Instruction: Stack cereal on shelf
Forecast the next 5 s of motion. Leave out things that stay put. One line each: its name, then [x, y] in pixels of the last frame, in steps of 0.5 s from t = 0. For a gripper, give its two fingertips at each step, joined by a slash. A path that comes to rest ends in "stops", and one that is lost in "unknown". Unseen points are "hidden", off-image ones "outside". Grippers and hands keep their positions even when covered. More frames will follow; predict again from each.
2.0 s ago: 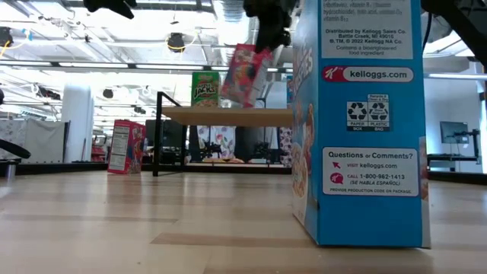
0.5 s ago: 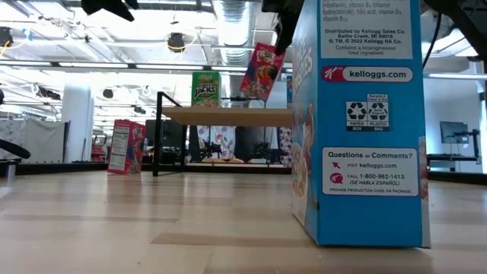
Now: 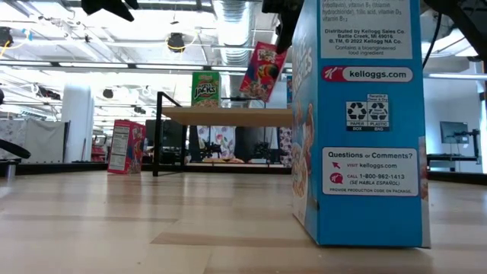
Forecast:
red Froot Loops cereal box: [263, 72] [257, 72] [265, 84] stops
robot's right gripper: [277, 59]/[276, 63] [272, 59]/[269, 62] [271, 70]/[268, 72] [271, 71]/[268, 72] [271, 70]/[268, 72] [269, 71]/[266, 71] [269, 67]/[267, 67] [284, 46]/[282, 48] [298, 53]/[298, 64] [326, 78]/[324, 91] [312, 79]/[311, 90]

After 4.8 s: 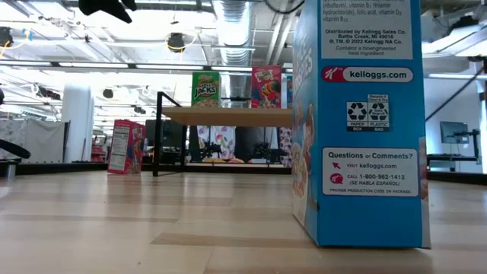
robot's right gripper: [327, 76]/[325, 88] [284, 93]/[287, 99] [276, 112]/[281, 115] [268, 105]/[274, 107] [262, 98]/[268, 102] [256, 90]/[264, 95] [251, 85]/[260, 91] [232, 79]/[242, 87] [244, 93]/[254, 98] [245, 93]/[256, 98] [243, 89]/[254, 94]

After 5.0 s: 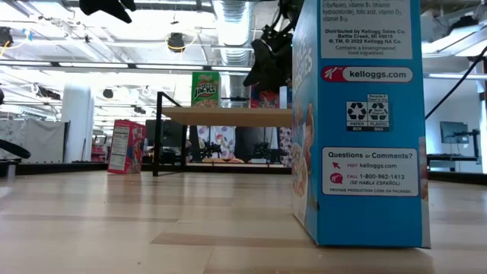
robot's right gripper: [243, 89]/[254, 94] [249, 99]/[260, 104] [255, 104]/[266, 108] [254, 101]/[265, 105] [246, 93]/[257, 98] [243, 85]/[254, 91] [241, 83]/[253, 89] [255, 56]/[266, 66] [266, 55]/[277, 69] [270, 66]/[283, 78] [271, 66]/[284, 78]

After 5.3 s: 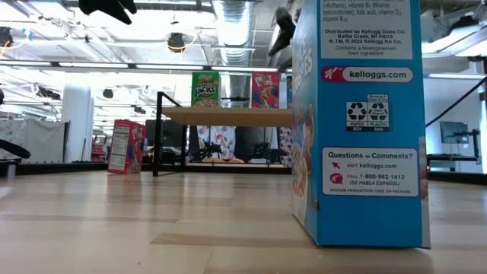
robot's right gripper: [267, 58]/[279, 70] [271, 54]/[285, 65] [265, 59]/[279, 70] [261, 72]/[275, 82] [260, 66]/[274, 76] [266, 68]/[280, 77] [265, 70]/[279, 79] [262, 69]/[276, 78] [263, 68]/[277, 77] [261, 66]/[275, 76] [260, 77]/[274, 86]

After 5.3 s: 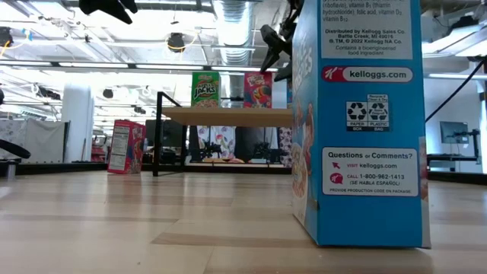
robot's left gripper: [133, 23]/[137, 13] [133, 23]/[137, 13] [128, 26]/[132, 17] [122, 29]/[126, 19] [112, 18]/[111, 3] [109, 16]/outside [119, 34]/[123, 24] [126, 61]/[138, 59] [128, 75]/[139, 71] [123, 78]/[135, 75] [127, 93]/[142, 90]
robot's right gripper: [260, 77]/[274, 86] [261, 68]/[274, 78] [265, 33]/[276, 47] [272, 20]/[282, 38] [272, 3]/[283, 28] [275, 2]/[285, 27] [276, 7]/[286, 31] [280, 29]/[290, 47] [286, 38]/[297, 54] stops

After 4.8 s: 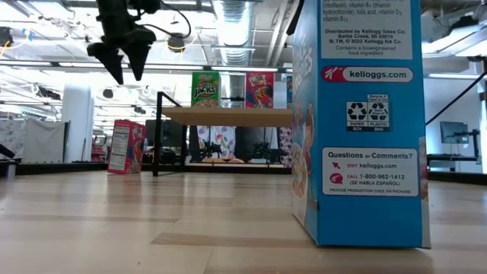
red Froot Loops cereal box: [126, 147] [126, 147] [126, 147] [126, 147] [126, 147] [126, 147] [126, 147] [126, 147] [125, 136] [124, 117] [123, 99]
robot's left gripper: [124, 85]/[139, 81] [127, 103]/[142, 101] [124, 117]/[142, 116] [121, 117]/[140, 117] [119, 119]/[139, 120] [122, 121]/[142, 122] [120, 132]/[140, 132] [119, 131]/[138, 132] [124, 132]/[136, 132] [117, 123]/[128, 123] [115, 89]/[126, 85]

